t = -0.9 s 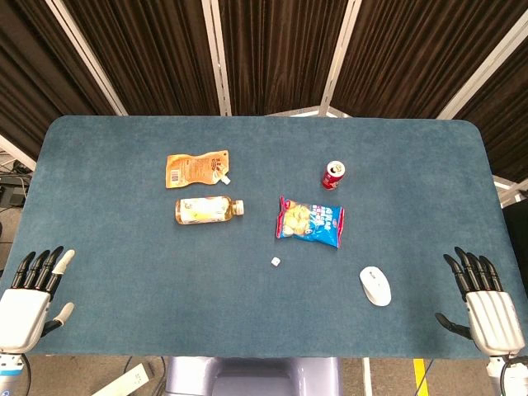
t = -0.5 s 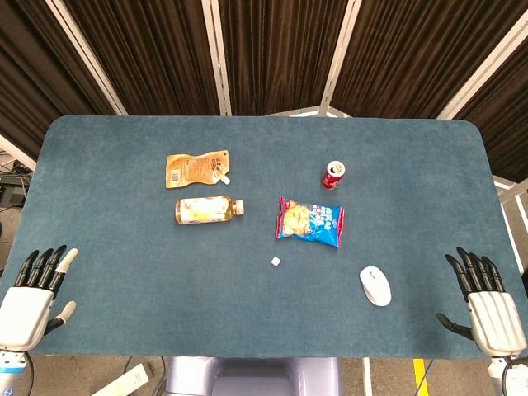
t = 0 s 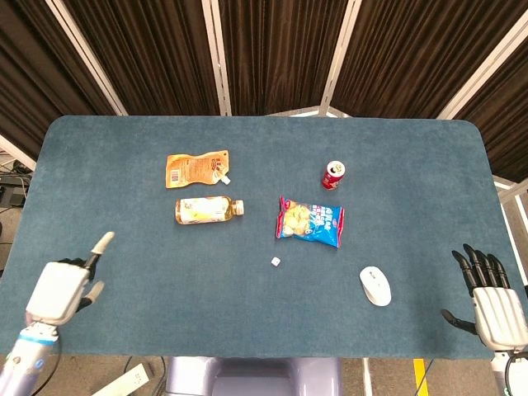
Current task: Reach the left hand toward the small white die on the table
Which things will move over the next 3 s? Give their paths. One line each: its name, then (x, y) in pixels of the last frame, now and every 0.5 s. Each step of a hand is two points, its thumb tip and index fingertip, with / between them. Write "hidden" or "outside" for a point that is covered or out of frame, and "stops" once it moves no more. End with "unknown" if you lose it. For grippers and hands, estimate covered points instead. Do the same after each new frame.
left robot hand: (101, 284)/(111, 233) (180, 270)/(205, 232) (242, 277)/(264, 252) (250, 281)/(271, 258) (254, 285)/(277, 262) (244, 290)/(265, 266) (235, 285)/(257, 257)
right robot hand: (442, 311)/(454, 252) (456, 302)/(474, 243) (470, 298)/(493, 240) (473, 297)/(497, 239) (470, 298)/(493, 240) (469, 299)/(491, 240) (466, 299)/(488, 241)

